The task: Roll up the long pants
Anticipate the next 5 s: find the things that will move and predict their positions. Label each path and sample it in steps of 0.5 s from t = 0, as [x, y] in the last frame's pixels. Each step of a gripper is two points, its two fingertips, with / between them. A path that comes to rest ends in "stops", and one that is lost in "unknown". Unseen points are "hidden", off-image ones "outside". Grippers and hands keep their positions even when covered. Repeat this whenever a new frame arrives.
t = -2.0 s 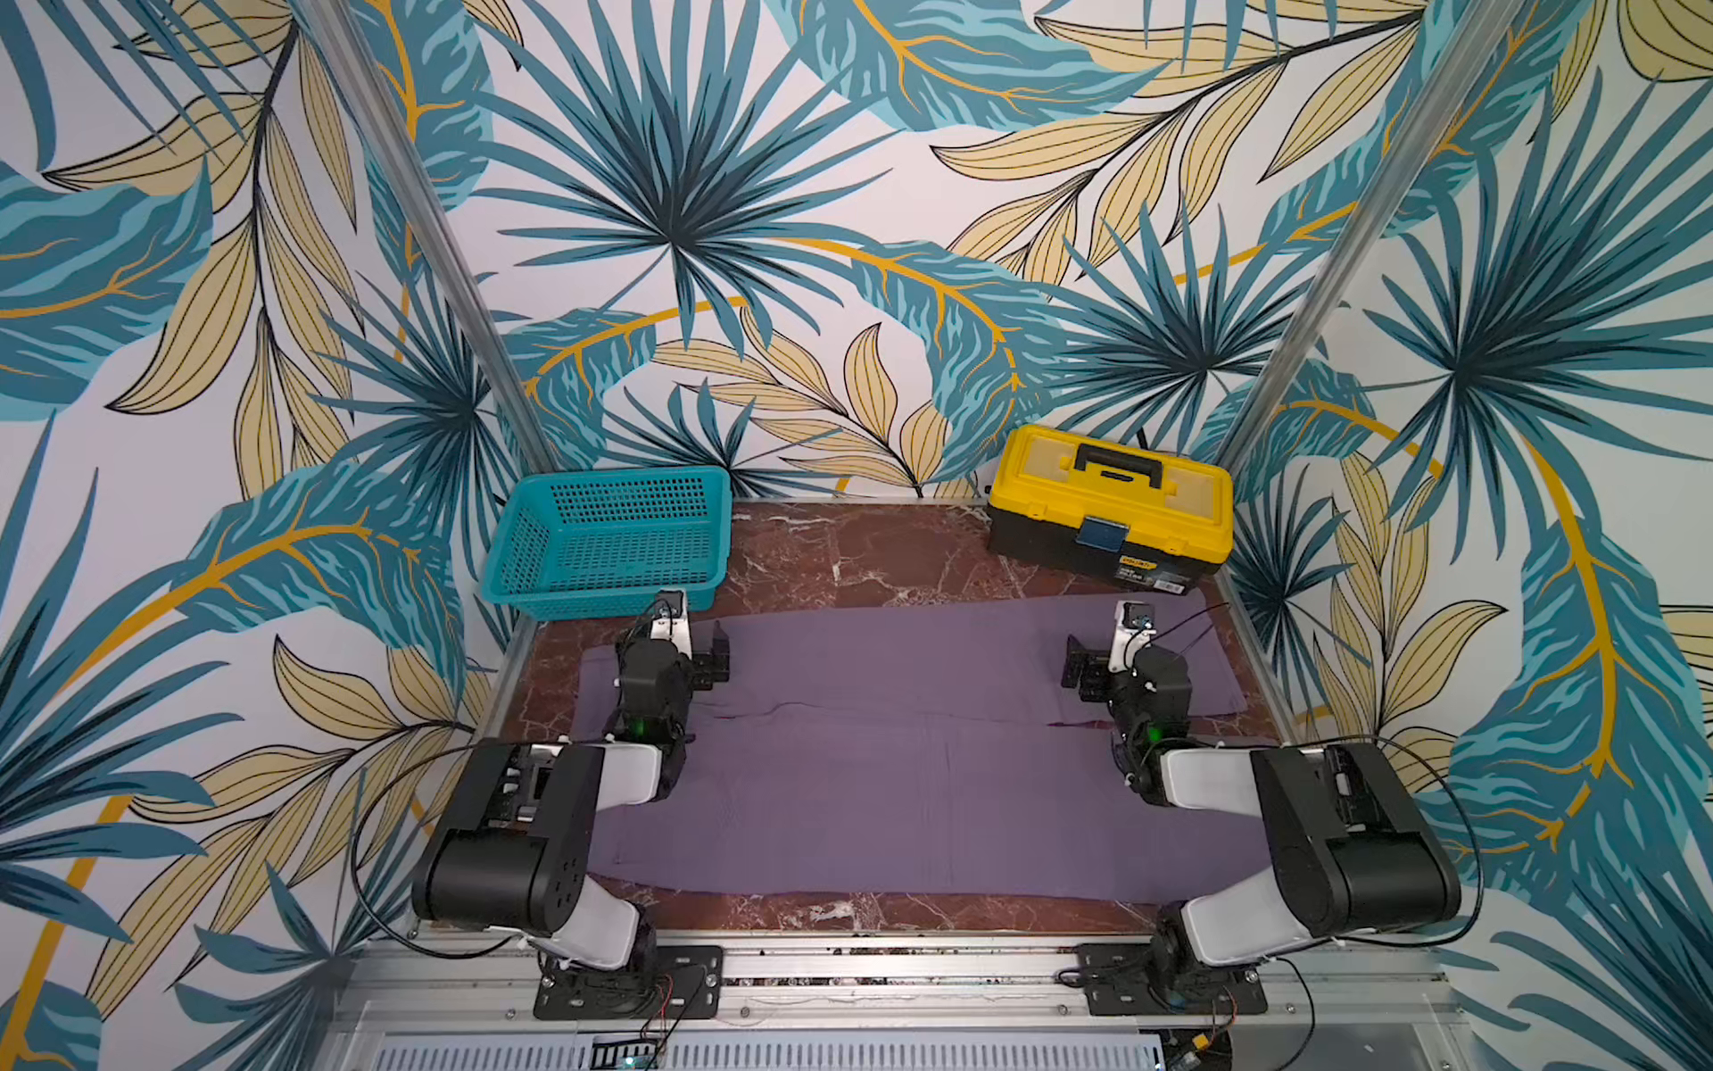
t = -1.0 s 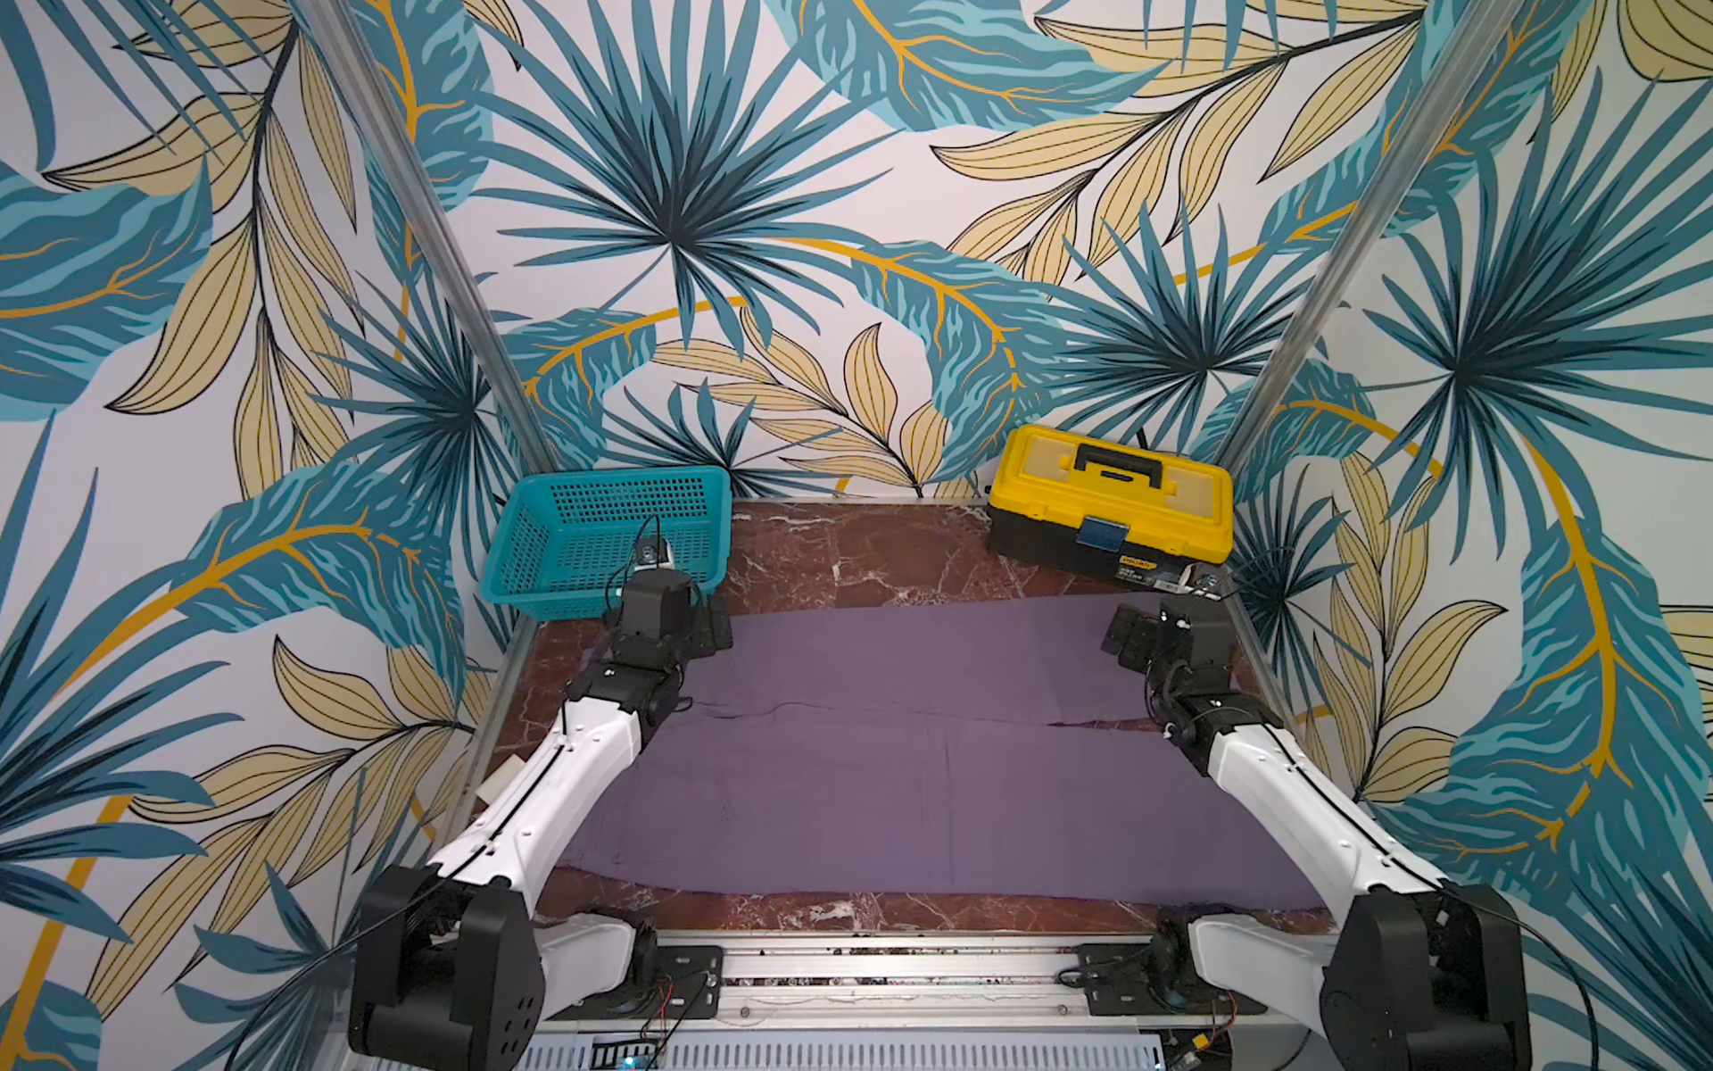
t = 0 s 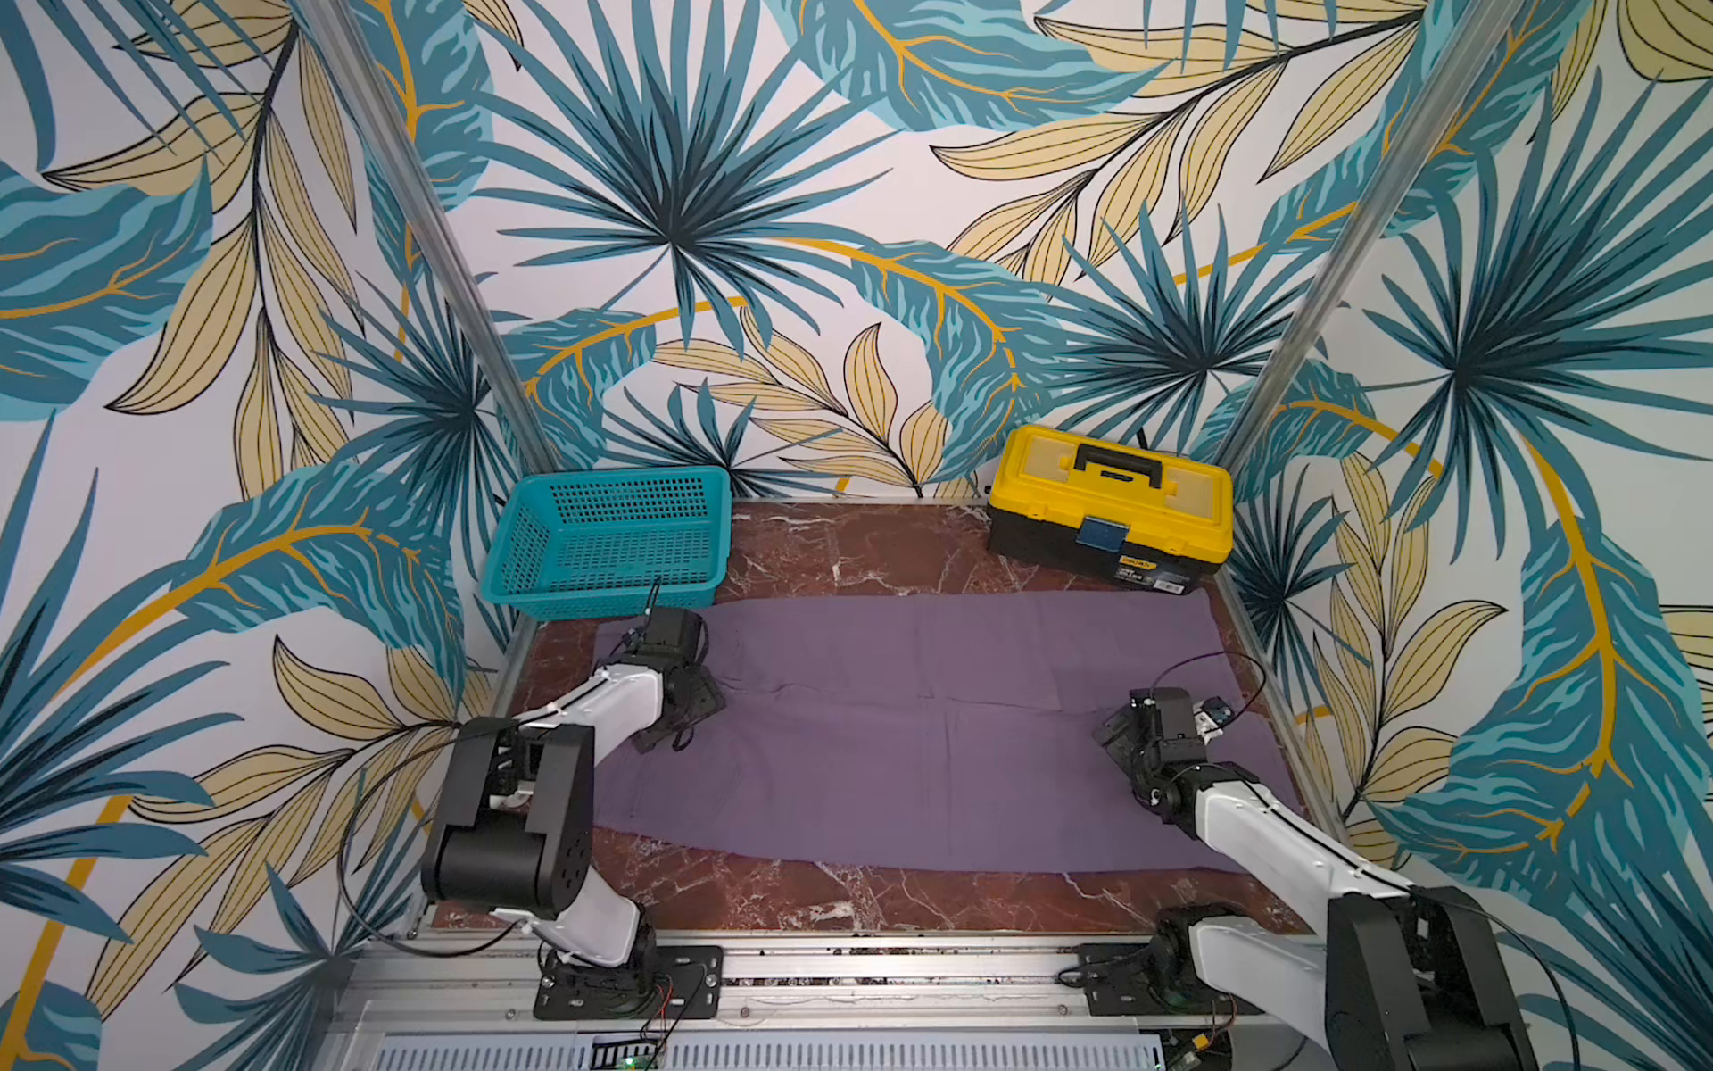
purple long pants: [931, 731] [923, 691] [918, 693] [918, 693] [923, 696] [923, 696] [926, 699] [926, 699] [932, 703] [933, 691] [931, 668]
robot's left gripper: [656, 732]/[704, 703] [665, 685]/[717, 655] [628, 771]/[693, 736] [654, 770]/[687, 748] [656, 766]/[676, 751] [657, 766]/[677, 751] [658, 764]/[675, 752] [659, 762]/[674, 750] [659, 761]/[675, 749] [669, 753]/[671, 752] [644, 696]/[647, 694]
robot's right gripper: [1116, 728]/[1164, 780] [1090, 658]/[1140, 702] [1118, 710]/[1176, 758] [1148, 775]/[1206, 834] [1194, 805]/[1241, 877] [1216, 815]/[1254, 884] [1221, 818]/[1248, 864] [1227, 819]/[1249, 856] [1254, 835]/[1272, 873] [1287, 813]/[1288, 815] [1346, 678]/[1347, 681]

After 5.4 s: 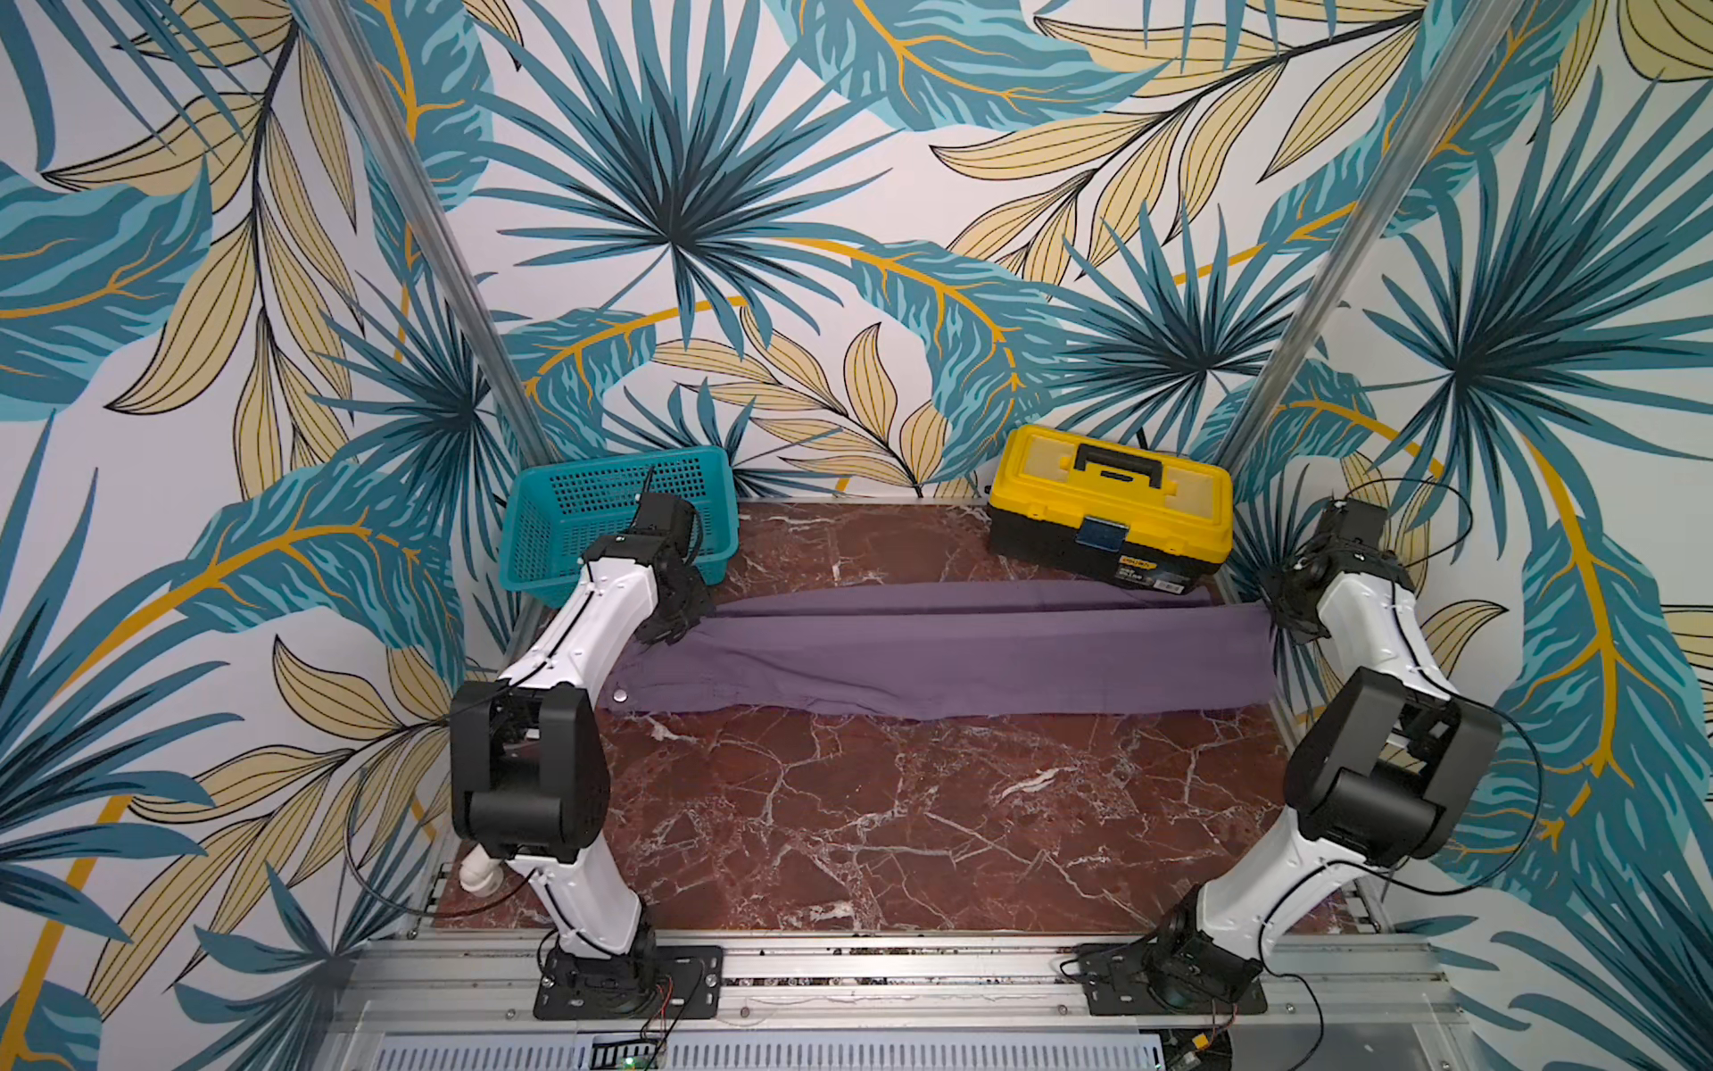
robot's left gripper: [678, 623]/[680, 622] [669, 610]/[689, 604] [650, 614]/[696, 600] [725, 674]/[768, 668] [709, 701]/[752, 696] [678, 747]/[727, 741] [674, 722]/[723, 716] [661, 725]/[710, 718] [651, 715]/[700, 707] [702, 699]/[748, 698] [914, 696]/[955, 706]
robot's right gripper: [1283, 605]/[1285, 607] [1238, 581]/[1242, 587] [1211, 528]/[1243, 557] [1043, 616]/[1070, 630] [1045, 656]/[1072, 671] [1098, 659]/[1138, 682] [1178, 636]/[1229, 650] [1193, 649]/[1246, 661] [1194, 654]/[1196, 655] [1245, 614]/[1249, 616] [1183, 543]/[1186, 544]

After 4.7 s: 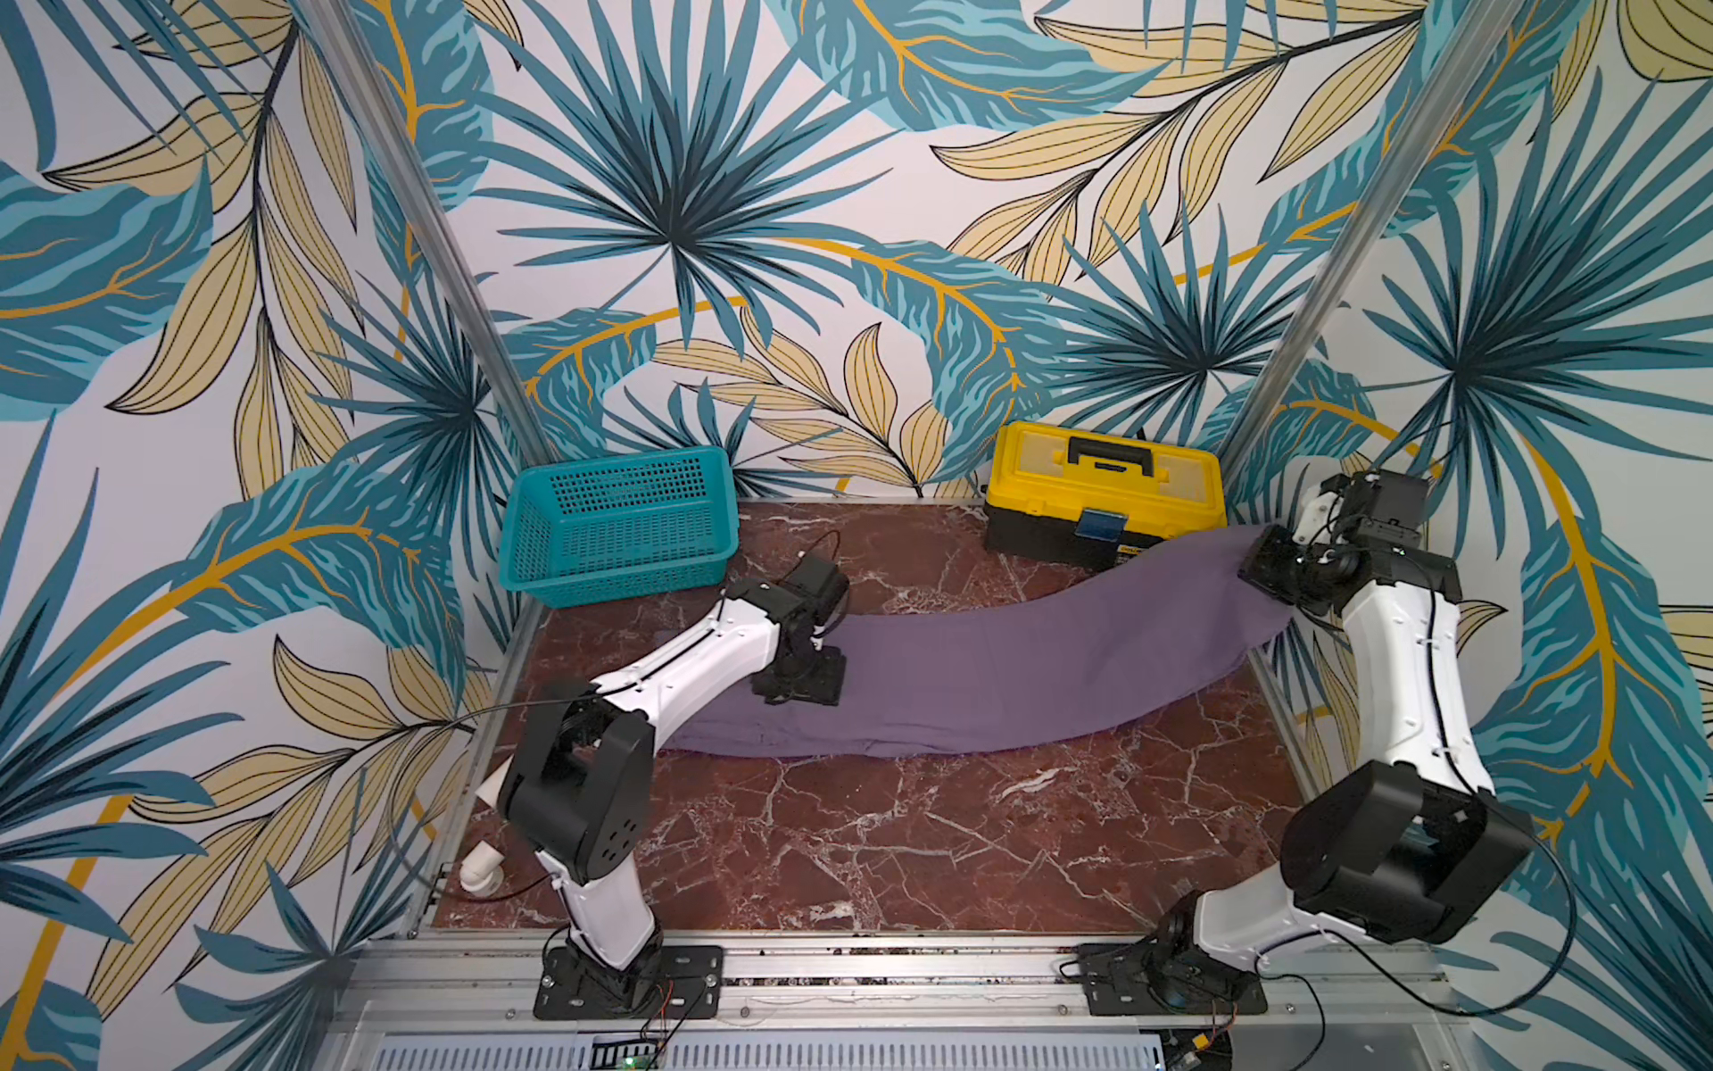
purple long pants: [966, 664] [932, 668] [898, 671] [865, 675] [855, 677] [847, 677] [844, 677] [848, 677] [845, 679] stops
robot's left gripper: [787, 691]/[831, 697] [954, 687]/[993, 697] [828, 642]/[874, 637] [694, 651]/[743, 636] [668, 669]/[719, 653] [644, 673]/[695, 655] [633, 663]/[681, 644] [745, 674]/[773, 670] [705, 706]/[733, 701] stops
robot's right gripper: [1246, 563]/[1250, 565] [1170, 531]/[1174, 533] [1045, 515]/[1048, 516] [848, 585]/[851, 585] [776, 595]/[779, 595] [744, 639]/[750, 639] [704, 668]/[730, 670] [912, 661]/[934, 662] [991, 708]/[1018, 712] [1004, 684]/[1012, 685] [999, 738]/[1002, 738]

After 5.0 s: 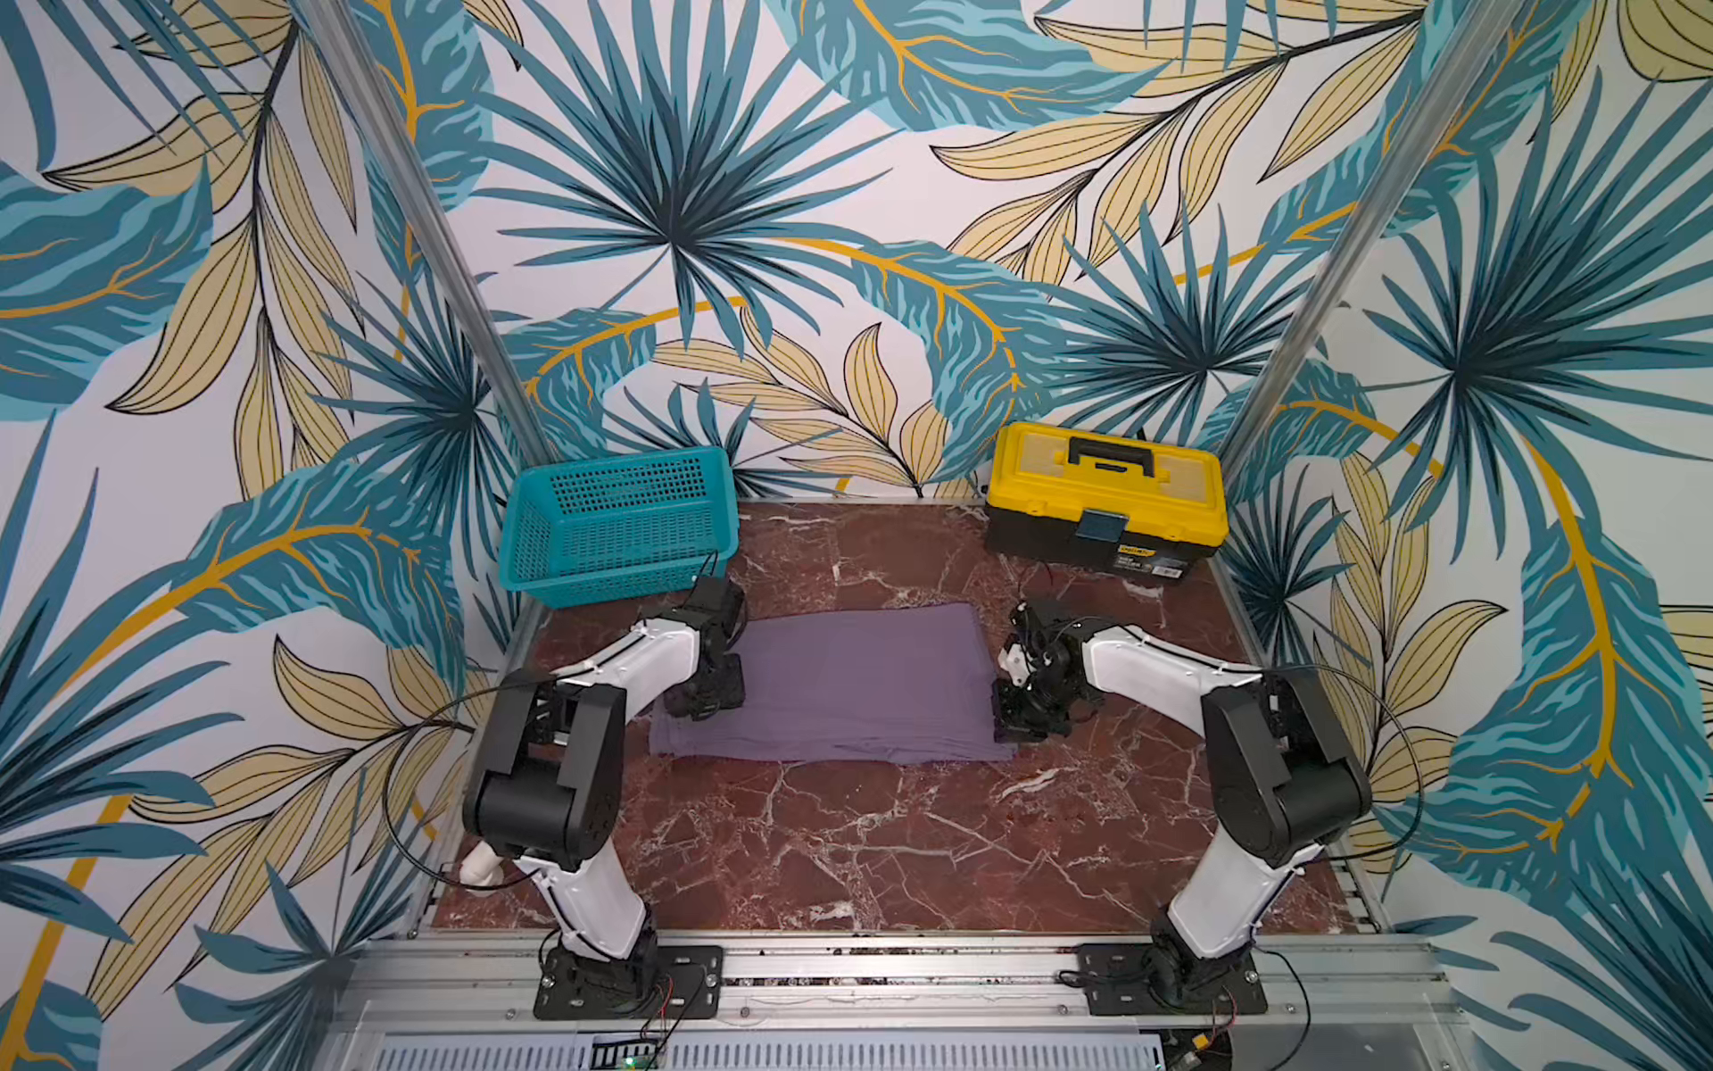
purple long pants: [835, 685] [835, 685] [835, 685] [835, 685] [844, 687] [900, 697] [903, 686] [873, 691] stops
robot's left gripper: [692, 707]/[724, 701] [689, 707]/[721, 700] [688, 707]/[721, 700] [686, 708]/[722, 700] [706, 704]/[744, 697] [793, 642]/[829, 641] [817, 580]/[854, 578] [804, 562]/[846, 561] [827, 685]/[865, 721] [829, 765]/[848, 820] [824, 788]/[838, 846]
robot's right gripper: [998, 738]/[1001, 739] [996, 623]/[1003, 624] [956, 624]/[962, 625] [965, 620]/[974, 622] [932, 708]/[938, 707] [995, 796]/[1002, 796] [868, 791]/[876, 789] [829, 768]/[849, 754] [944, 747]/[962, 723] [966, 774]/[976, 742] [974, 754]/[987, 725]

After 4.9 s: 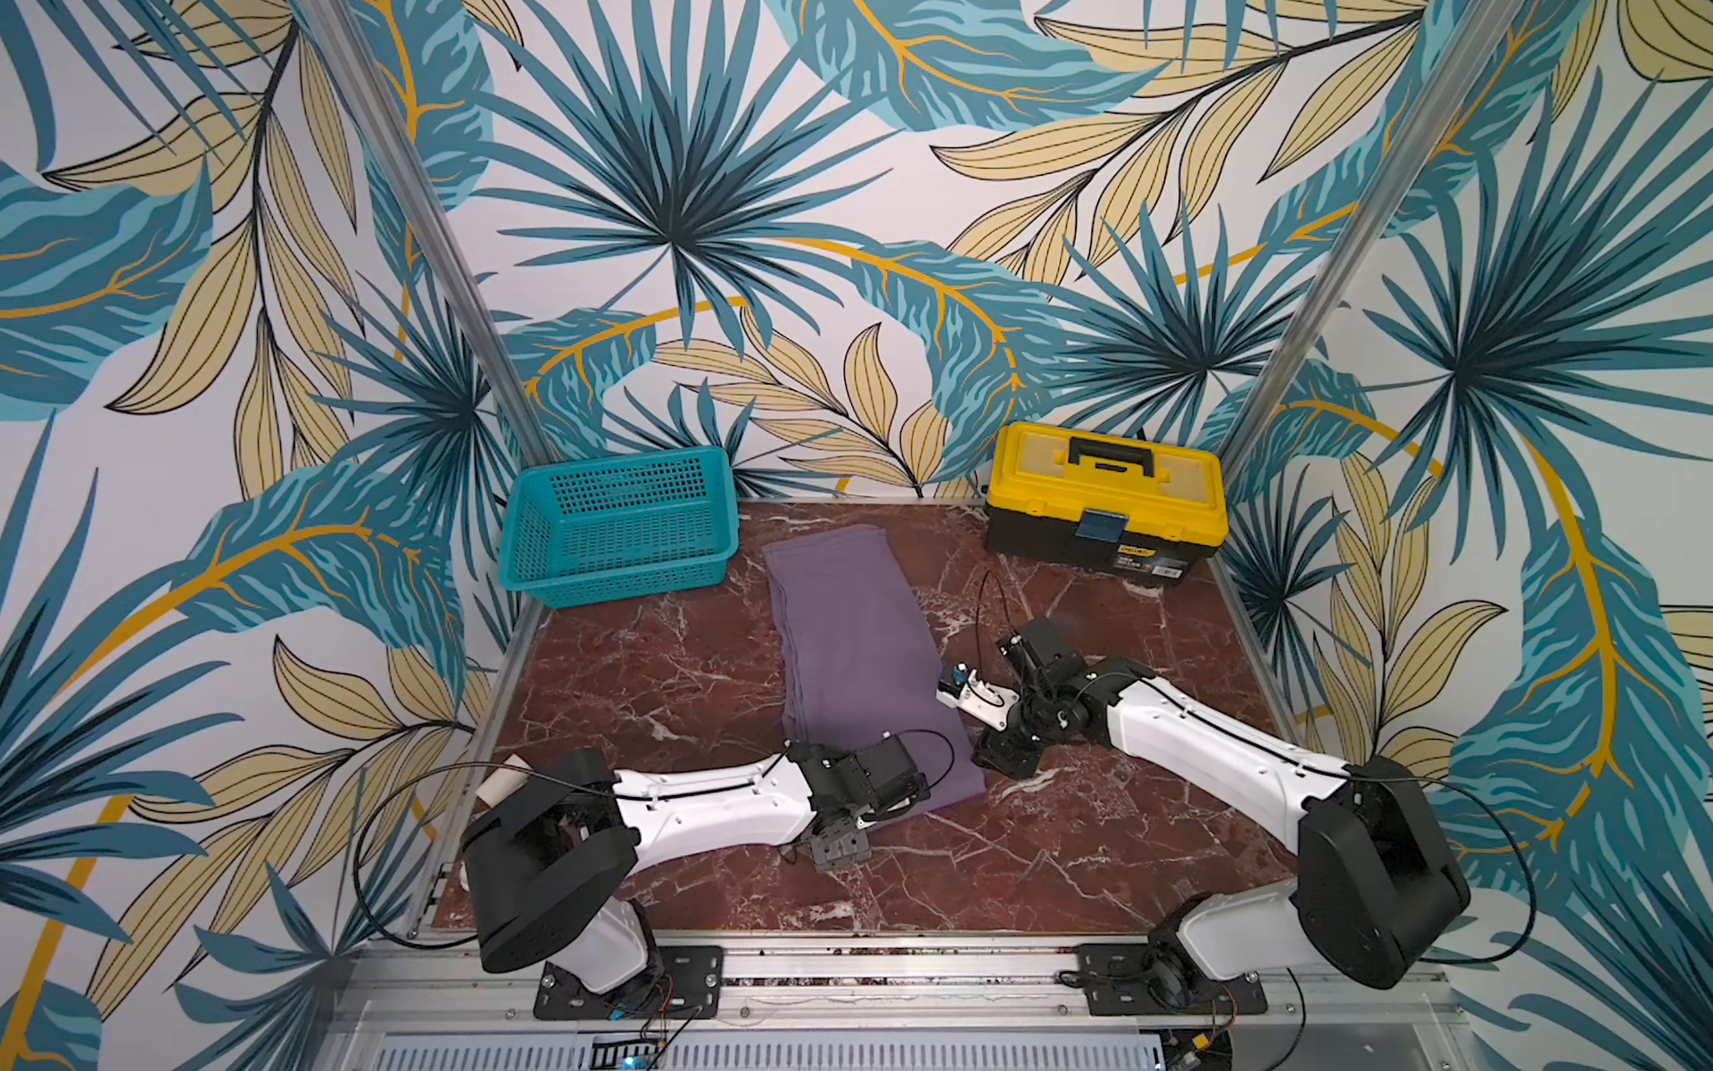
purple long pants: [873, 688] [873, 688] [874, 683] [868, 672] [861, 670] [859, 665] [859, 664] [864, 659] stops
robot's left gripper: [827, 785]/[841, 842] [812, 791]/[823, 846] [832, 820]/[833, 824] [831, 795]/[834, 797] [824, 787]/[827, 787] [812, 777]/[822, 778] [801, 692]/[842, 733] [828, 729]/[849, 786] [861, 768]/[862, 769] [887, 757]/[890, 758] [897, 759]/[901, 759]
robot's right gripper: [974, 760]/[987, 731] [974, 742]/[989, 715] [983, 732]/[999, 708] [955, 737]/[964, 720] [904, 789]/[906, 781] [910, 743]/[917, 737] [913, 725]/[923, 720] [920, 715]/[930, 711] [927, 709]/[938, 705] [989, 680]/[1018, 690] [944, 692]/[967, 717]

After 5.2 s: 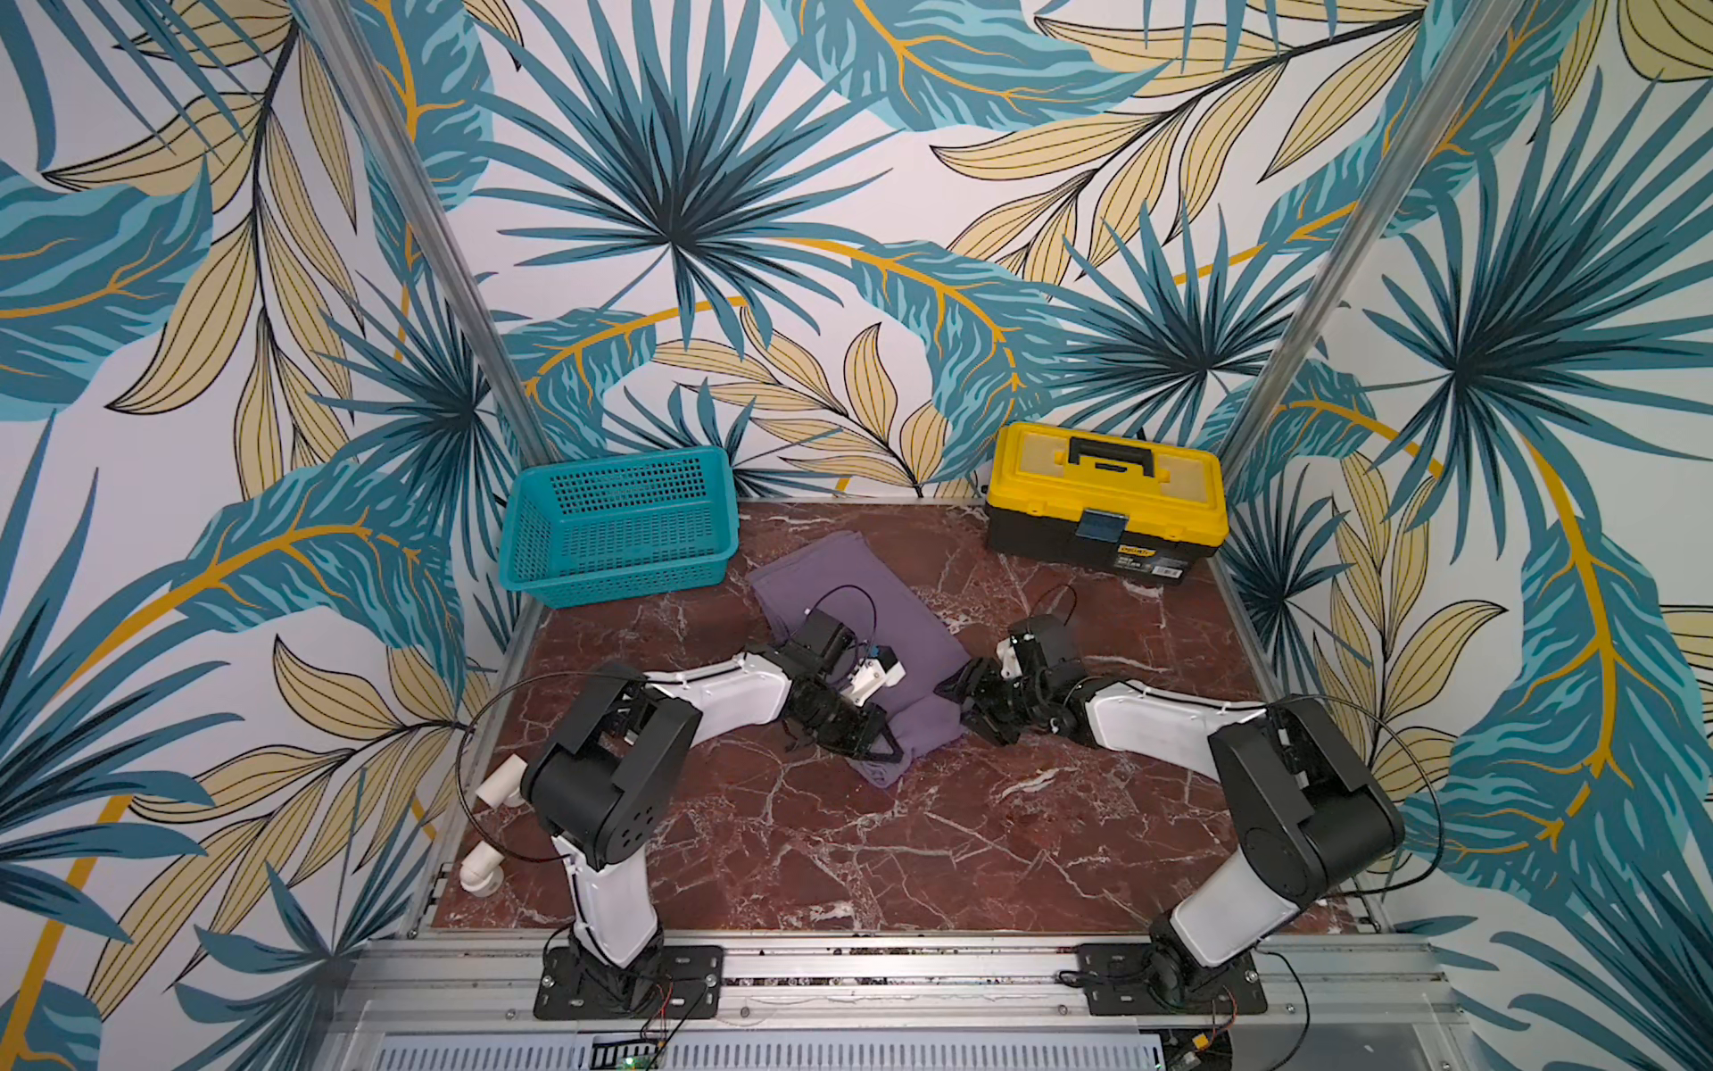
purple long pants: [870, 653] [870, 653] [878, 655] [891, 659] [899, 664] [900, 664] [905, 667] [889, 659] stops
robot's left gripper: [896, 756]/[900, 756] [896, 748]/[900, 748] [898, 744]/[901, 745] [909, 744]/[935, 781] [926, 773]/[950, 822] [948, 773]/[952, 778] [936, 771]/[940, 773] [919, 759]/[926, 760] [906, 704]/[950, 767] [904, 728]/[925, 751] [925, 763]/[929, 764]
robot's right gripper: [937, 690]/[960, 716] [954, 725]/[985, 761] [933, 702]/[950, 726] [983, 719]/[990, 726] [989, 728]/[996, 735] [987, 691]/[1019, 721] [991, 713]/[1023, 745] [968, 699]/[979, 714] [968, 697]/[976, 704] [962, 706]/[983, 721] [973, 681]/[1009, 712]

